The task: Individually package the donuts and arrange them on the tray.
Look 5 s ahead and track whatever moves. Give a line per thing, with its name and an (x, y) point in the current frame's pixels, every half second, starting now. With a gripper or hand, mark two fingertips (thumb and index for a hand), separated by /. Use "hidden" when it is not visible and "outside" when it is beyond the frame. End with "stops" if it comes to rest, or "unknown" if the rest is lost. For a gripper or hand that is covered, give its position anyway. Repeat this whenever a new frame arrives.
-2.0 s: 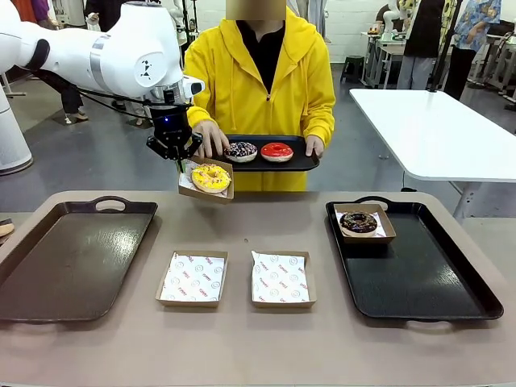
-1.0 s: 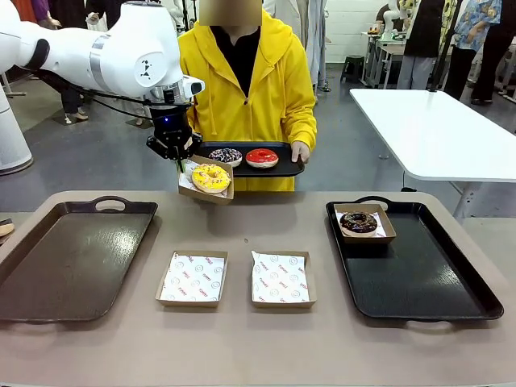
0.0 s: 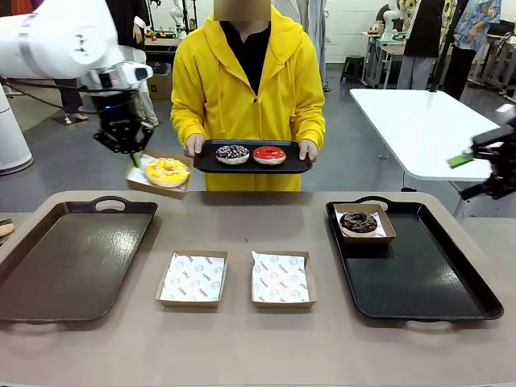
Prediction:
yellow frosted donut: (167, 173) (136, 184) (114, 190) (128, 181) (124, 187) (112, 196) (94, 210) (93, 214) (95, 215) (98, 221) (100, 225)
paper-lined cardboard box: (160, 173) (127, 185) (106, 191) (120, 182) (115, 187) (103, 196) (84, 210) (84, 214) (86, 215) (89, 221) (92, 225)
robot's left gripper: (139, 165)/(139, 165) (87, 178)/(86, 178) (83, 180)/(83, 180) (93, 175)/(92, 175) (90, 177)/(89, 177) (82, 185)/(82, 185) (65, 203)/(65, 203) (66, 203)/(66, 203) (67, 203)/(66, 203) (72, 213)/(71, 213) (73, 215)/(72, 215)
robot's right gripper: (464, 197)/(451, 167) (400, 205)/(375, 183) (370, 220)/(342, 203) (371, 221)/(342, 204) (371, 221)/(342, 204) (352, 230)/(320, 217) (330, 258)/(293, 252) (329, 257)/(293, 250) (329, 261)/(291, 253) (325, 279)/(286, 271) (328, 280)/(289, 273)

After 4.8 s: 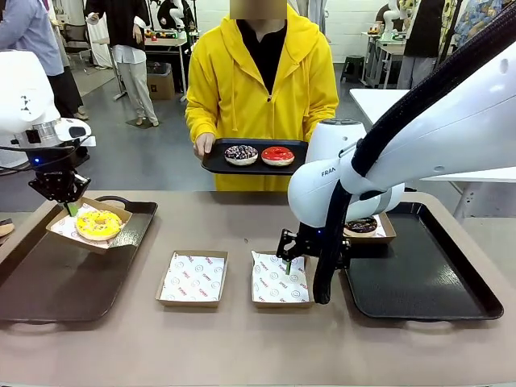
red glazed donut: (277, 156) (278, 155) (278, 155) (278, 155) (278, 155) (278, 154) (277, 154) (277, 153) (275, 152) (274, 151) (271, 146)
paper-lined cardboard box: (283, 280) (283, 280) (283, 280) (283, 280) (283, 280) (283, 270) (282, 254) (281, 239) (281, 213) (280, 190) (276, 190)
hand on the left: (207, 152)/(202, 158) (208, 151)/(203, 158) (209, 151)/(203, 157) (209, 151)/(203, 157) (209, 151)/(203, 157) (208, 150)/(202, 157) (206, 149)/(201, 157) (204, 148)/(199, 157) (245, 145)/(240, 153) (288, 144)/(281, 151) (287, 146)/(279, 155)
robot's left gripper: (72, 215)/(72, 215) (76, 218)/(75, 218) (80, 218)/(80, 218) (82, 214)/(77, 215) (91, 210)/(74, 211) (97, 205)/(66, 206) (97, 203)/(63, 205) (91, 178)/(58, 190) (58, 150)/(41, 179) (32, 159)/(23, 196) (24, 170)/(14, 209)
robot's right gripper: (328, 281)/(289, 273) (329, 280)/(290, 274) (329, 280)/(290, 275) (320, 283)/(298, 280) (316, 284)/(302, 282) (309, 284)/(309, 284) (311, 282)/(311, 282) (310, 249)/(310, 249) (315, 208)/(314, 208) (307, 193)/(306, 193) (299, 193)/(299, 193)

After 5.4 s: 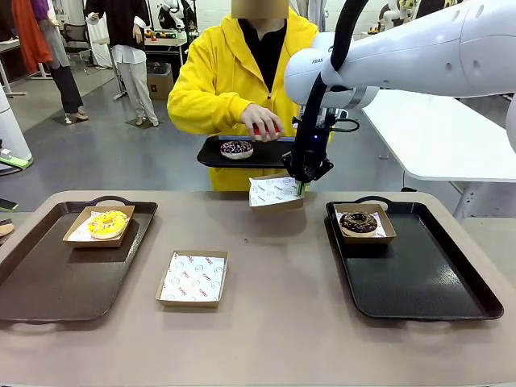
red glazed donut: (265, 131) (269, 169) (272, 193) (273, 193) (273, 193) (273, 193) (307, 184) (359, 211) (389, 228) (394, 229) (393, 229)
chocolate donut with colorful sprinkles: (236, 149) (238, 151) (236, 153) (228, 156) (221, 159) (218, 161) (223, 158) (234, 156) (241, 156) stops
paper-lined cardboard box: (277, 193) (276, 194) (276, 194) (276, 194) (276, 193) (277, 195) (311, 187) (366, 214) (397, 229) (402, 230) (401, 230)
small black serving tray: (256, 152) (258, 153) (256, 155) (248, 158) (240, 161) (238, 163) (243, 160) (255, 158) (261, 158) stops
hand on the left: (281, 132)/(273, 138) (286, 166)/(283, 176) (272, 181)/(271, 193) (229, 168)/(226, 177) (187, 155)/(181, 161) (184, 158)/(178, 164) (189, 155)/(184, 161) (201, 153)/(195, 158) (207, 152)/(202, 158) stops
hand on the right: (306, 154)/(314, 157) (308, 155)/(316, 158) (306, 156)/(314, 159) (299, 157)/(307, 161) (292, 159)/(300, 163) (290, 159)/(298, 163) (293, 159)/(303, 162) (305, 158)/(314, 162) (311, 159)/(320, 162) stops
robot's left gripper: (25, 170)/(15, 209) (25, 170)/(15, 209) (25, 170)/(15, 209) (25, 170)/(15, 209) (25, 170)/(15, 209) (25, 170)/(15, 209) (52, 156)/(34, 191) (112, 170)/(81, 191) (148, 202)/(110, 213) (166, 223)/(127, 227) (178, 255)/(139, 256)
robot's right gripper: (300, 193)/(300, 193) (300, 193)/(299, 193) (300, 193)/(299, 193) (300, 193)/(300, 193) (300, 193)/(300, 193) (300, 193)/(299, 193) (335, 186)/(335, 186) (398, 218)/(398, 218) (428, 229)/(427, 229) stops

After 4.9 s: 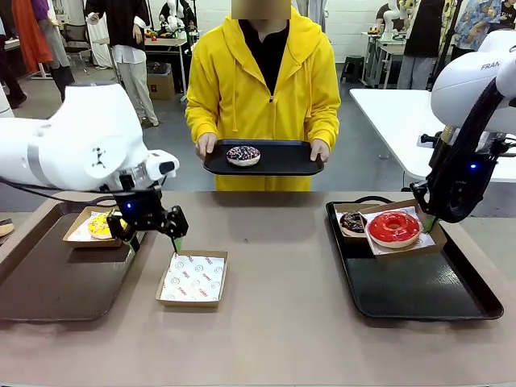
red glazed donut: (393, 229) (393, 229) (393, 229) (393, 232) (391, 244) (387, 264) (383, 265) (383, 265) (385, 270) stops
paper-lined cardboard box: (401, 230) (401, 230) (401, 230) (401, 232) (399, 244) (393, 264) (389, 266) (389, 266) (393, 272) stops
robot's left gripper: (177, 247)/(138, 249) (185, 275)/(146, 274) (184, 275)/(145, 274) (184, 275)/(145, 274) (183, 274)/(144, 274) (183, 275)/(144, 276) (185, 277)/(146, 277) (180, 279)/(155, 279) (179, 282)/(158, 282) (170, 284)/(168, 284) (170, 279)/(169, 279)
robot's right gripper: (429, 229)/(429, 229) (429, 229)/(429, 229) (429, 229)/(429, 229) (429, 230)/(429, 230) (427, 243)/(426, 243) (421, 262)/(420, 262) (417, 265)/(416, 265) (425, 265)/(408, 264) (428, 265)/(405, 264) (439, 262)/(398, 259) (442, 249)/(402, 241)

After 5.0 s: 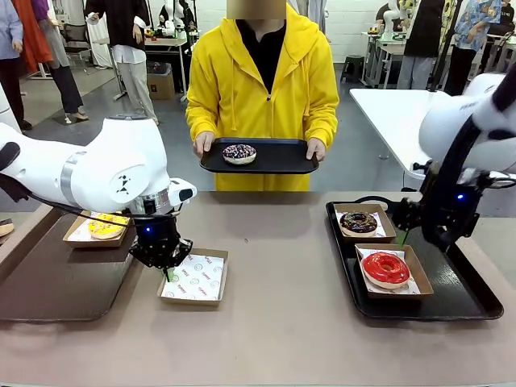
chocolate donut with colorful sprinkles: (239, 154) (239, 152) (239, 150) (239, 147) (240, 145) (240, 142) (232, 161) (223, 180) (220, 186) (221, 184) (160, 191)
paper-lined cardboard box: (194, 277) (203, 247) (212, 218) (217, 201) (218, 193) (219, 185) (219, 187) (219, 189) (218, 188) (216, 183) (153, 189)
small black serving tray: (259, 156) (258, 154) (258, 153) (258, 153) (259, 154) (259, 156) (259, 157) (259, 158) (256, 159) (250, 162) (241, 163)
hand on the left: (206, 150)/(201, 156) (215, 142)/(207, 150) (223, 135)/(214, 144) (234, 134)/(225, 142) (246, 137)/(239, 144) (258, 141)/(253, 146) (252, 161)/(245, 169) (245, 181)/(238, 192) (227, 177)/(220, 188) (200, 158)/(195, 166) (186, 155)/(180, 162)
hand on the right: (308, 158)/(318, 161) (308, 157)/(317, 160) (307, 155)/(316, 159) (307, 155)/(316, 159) (307, 156)/(317, 160) (307, 157)/(317, 161) (307, 158)/(317, 162) (307, 159)/(317, 162) (304, 160)/(314, 163) (299, 162)/(308, 166) (291, 163)/(301, 167)
robot's left gripper: (170, 279)/(169, 279) (175, 246)/(175, 246) (187, 212)/(186, 212) (191, 195)/(190, 195) (192, 183)/(192, 183) (194, 183)/(194, 183) (194, 183)/(193, 183) (194, 183)/(193, 183) (194, 183)/(193, 183) (192, 180)/(191, 180) (124, 182)/(123, 182)
robot's right gripper: (442, 249)/(402, 241) (490, 213)/(468, 186) outside outside stops

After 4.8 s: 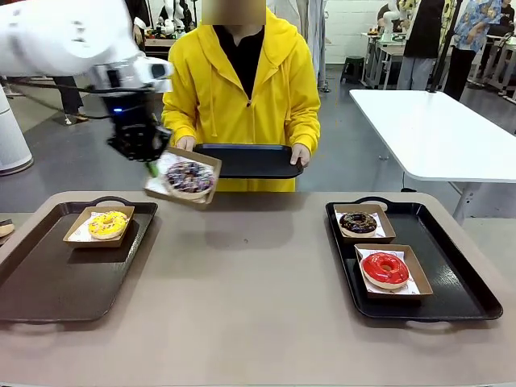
chocolate donut with colorful sprinkles: (189, 180) (117, 209) (89, 228) (88, 230) (84, 238) (74, 257) (71, 266) (70, 273) (68, 279) stops
paper-lined cardboard box: (183, 178) (107, 206) (80, 226) (79, 227) (74, 235) (64, 253) (62, 262) (61, 268) (60, 275) (59, 280) (59, 280)
small black serving tray: (244, 161) (236, 164) (239, 163) (264, 157) (293, 149) (330, 136) (359, 132) (386, 130) (411, 130) (428, 137) (439, 145)
hand on the left: (189, 152)/(183, 160) (182, 160)/(176, 165) (184, 159)/(178, 165) (208, 156)/(204, 163) (243, 152)/(239, 159) (293, 146)/(288, 152) (340, 145)/(335, 150) (387, 145)/(381, 150) (427, 146)/(422, 151) (442, 153)/(441, 161) (454, 160)/(459, 169)
hand on the right: (293, 163)/(302, 166) (289, 164)/(298, 168) (290, 160)/(300, 164) (307, 150)/(317, 153) (327, 139)/(335, 140) (350, 126)/(355, 124) (363, 120)/(364, 120) (374, 117)/(372, 119) (385, 115)/(382, 117) (399, 123)/(405, 115) (407, 131)/(418, 123)
robot's left gripper: (160, 173)/(160, 173) (82, 202)/(81, 202) (51, 224)/(50, 224) (48, 227)/(47, 227) (48, 227)/(47, 228) (35, 252)/(35, 252) (24, 271)/(23, 271) (31, 276)/(30, 276) (47, 269)/(12, 270) (44, 269)/(15, 270) (52, 257)/(11, 259)

